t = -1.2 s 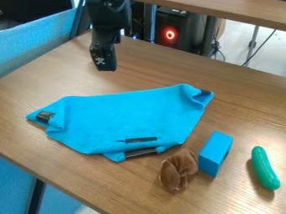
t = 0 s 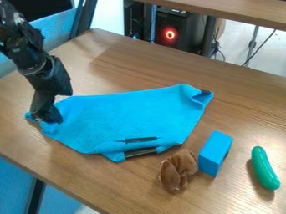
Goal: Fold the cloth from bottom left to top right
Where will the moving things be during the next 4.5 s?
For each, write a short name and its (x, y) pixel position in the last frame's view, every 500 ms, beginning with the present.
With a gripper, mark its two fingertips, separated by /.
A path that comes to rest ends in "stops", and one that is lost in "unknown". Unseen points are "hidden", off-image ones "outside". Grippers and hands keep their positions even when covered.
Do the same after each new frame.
blue cloth: (126, 119) (125, 119) (125, 119) (126, 120) (126, 120) (132, 117) (143, 115) (160, 112) (169, 110) (176, 109)
black robot gripper: (39, 122)/(59, 122) (31, 113)/(45, 114) (27, 112)/(38, 112) (27, 120)/(40, 119) (27, 128)/(41, 126) (50, 103)/(62, 102) (89, 87)/(96, 85) (145, 84)/(148, 81) (173, 87)/(178, 84) (193, 92)/(197, 89)

